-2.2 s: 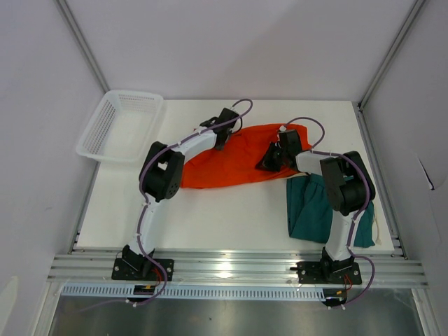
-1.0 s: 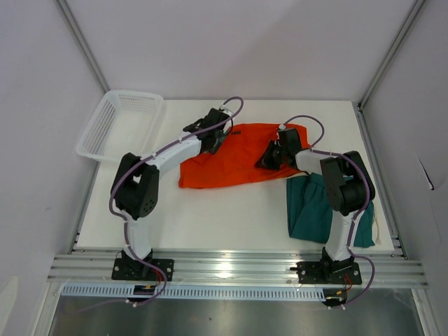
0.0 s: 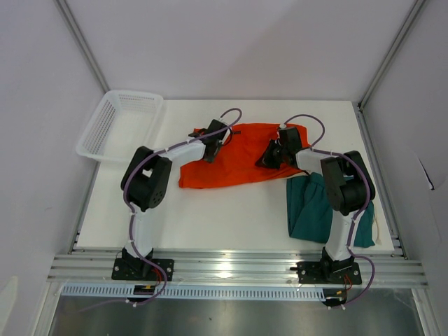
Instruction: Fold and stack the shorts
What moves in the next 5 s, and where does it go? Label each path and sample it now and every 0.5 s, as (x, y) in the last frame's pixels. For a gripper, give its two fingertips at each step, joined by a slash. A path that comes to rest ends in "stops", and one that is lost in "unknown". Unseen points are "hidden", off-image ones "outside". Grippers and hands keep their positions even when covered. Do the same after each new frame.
robot's left gripper: (202, 155)/(206, 157) (203, 157)/(204, 158) (204, 158)/(205, 159) (201, 155)/(207, 158) (198, 158)/(204, 162) (202, 161)/(202, 161) (202, 156)/(202, 156) (201, 118)/(201, 118) (172, 132)/(187, 131) (183, 119)/(202, 118) (194, 147)/(212, 147)
robot's right gripper: (256, 164)/(256, 164) (256, 164)/(256, 164) (256, 164)/(256, 164) (256, 164)/(256, 164) (256, 164)/(256, 164) (256, 164)/(256, 164) (256, 164)/(256, 164) (256, 164)/(256, 164) (259, 156)/(261, 157) (296, 142)/(307, 151) (292, 153)/(303, 161)

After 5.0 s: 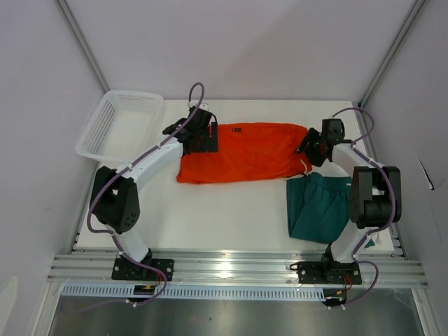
orange shorts: (242, 152) (217, 151) (210, 151) (210, 151) (210, 151) (210, 151) (209, 150) stops
robot's left gripper: (194, 147)/(213, 147) (183, 143)/(203, 141) (184, 156)/(203, 155) (221, 163)/(240, 168) (251, 159)/(269, 168) (251, 164)/(267, 173) (251, 171)/(265, 180) (250, 177)/(252, 178) (244, 181)/(244, 181) stops
robot's right gripper: (294, 152)/(306, 160) (241, 169)/(253, 172) (237, 176)/(257, 181) (272, 175)/(284, 181) (277, 179)/(285, 183) (271, 175)/(278, 180) (274, 176)/(275, 177) (274, 175)/(274, 175) (271, 174)/(273, 176) (267, 170)/(274, 175) (267, 175)/(267, 175)

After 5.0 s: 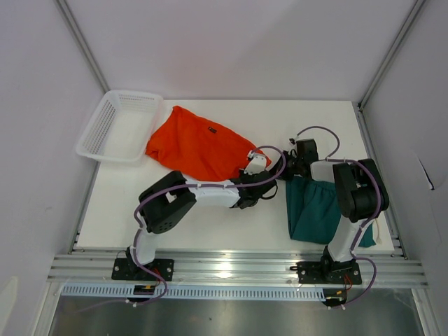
robot's left gripper: (244, 183)/(244, 183) (236, 186)/(242, 187) (230, 188)/(235, 189) (234, 192)/(240, 194) (239, 193)/(244, 195) (240, 193)/(245, 195) (241, 193)/(245, 194) (242, 193)/(246, 193) (242, 193)/(246, 193) (240, 194)/(243, 195) (238, 197)/(241, 197)
robot's right gripper: (267, 175)/(267, 175) (267, 175)/(267, 175) (267, 176)/(267, 176) (267, 175)/(267, 175) (271, 168)/(277, 173) (269, 163)/(276, 173) (270, 160)/(276, 166) (267, 165)/(267, 165) (271, 172)/(271, 172) (267, 173)/(267, 173) (267, 175)/(267, 175)

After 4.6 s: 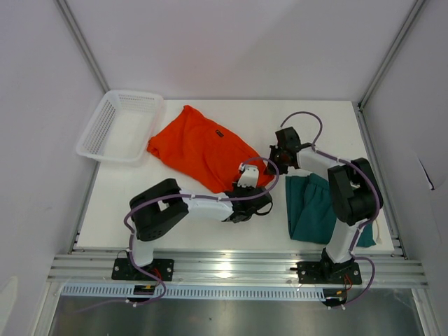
orange shorts: (207, 153) (206, 155) (207, 153) (208, 154) (208, 154) (208, 154) (208, 154) (207, 153) (212, 160) (219, 168) (224, 170)
robot's left gripper: (239, 195)/(242, 195) (236, 198)/(240, 198) (232, 203)/(233, 203) (220, 202)/(238, 203) (214, 186)/(236, 189) (219, 176)/(238, 179) (219, 182)/(235, 183) (222, 182)/(236, 183) (226, 183)/(239, 184) (233, 194)/(249, 193) (197, 190)/(215, 186)
robot's right gripper: (267, 173)/(267, 173) (266, 175)/(266, 175) (265, 175)/(265, 175) (264, 174)/(267, 175) (264, 169)/(281, 175) (259, 182)/(276, 194) (255, 180)/(266, 197) (248, 177)/(256, 193) (250, 177)/(255, 185) (262, 172)/(262, 172) (282, 172)/(283, 172)

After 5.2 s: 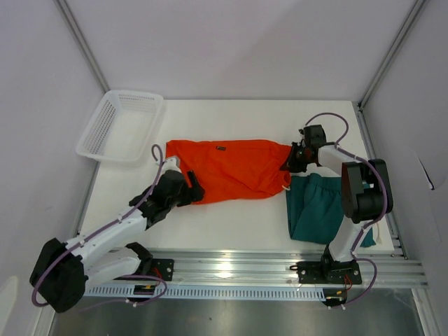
robot's left gripper: (185, 195)/(203, 190) (160, 204)/(176, 193) (161, 206)/(174, 194) (170, 201)/(173, 198) (163, 200)/(163, 200) (155, 206)/(169, 192) (157, 170)/(165, 161) (160, 152)/(163, 148) (163, 150)/(167, 147) (164, 147)/(166, 145) (166, 143)/(166, 143)

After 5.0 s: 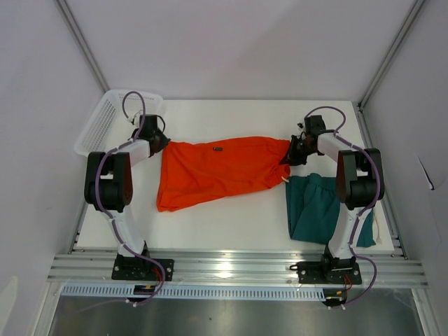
robot's left gripper: (166, 143)/(166, 143) (164, 139)/(164, 139) (160, 130)/(160, 130) (164, 152)/(171, 146) (165, 170)/(173, 165) (166, 173)/(173, 169) (169, 171)/(169, 171) (164, 172)/(164, 172) (156, 178)/(163, 174) (168, 168)/(179, 162) (213, 173)/(213, 173)

